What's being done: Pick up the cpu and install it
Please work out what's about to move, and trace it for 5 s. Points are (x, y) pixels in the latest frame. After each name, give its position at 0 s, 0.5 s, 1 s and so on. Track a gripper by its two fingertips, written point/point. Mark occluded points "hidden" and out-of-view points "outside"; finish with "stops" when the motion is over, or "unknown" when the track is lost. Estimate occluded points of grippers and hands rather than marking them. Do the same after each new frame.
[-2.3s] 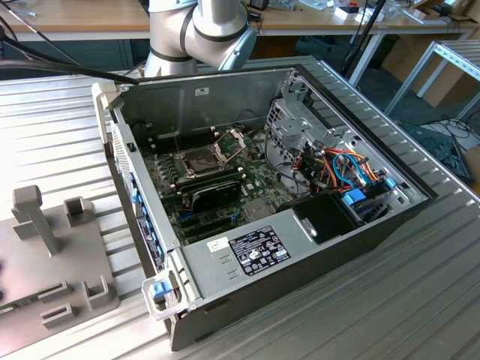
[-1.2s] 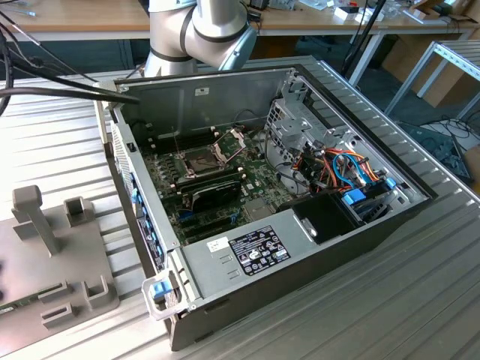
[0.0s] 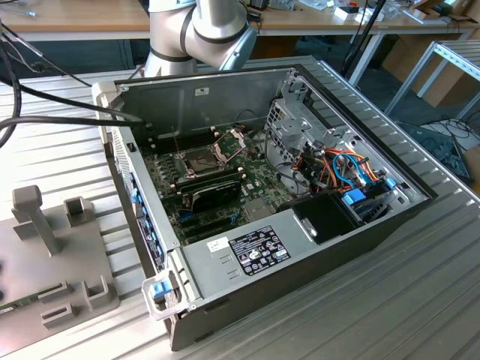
gripper: outside outside outside outside outside outside stops

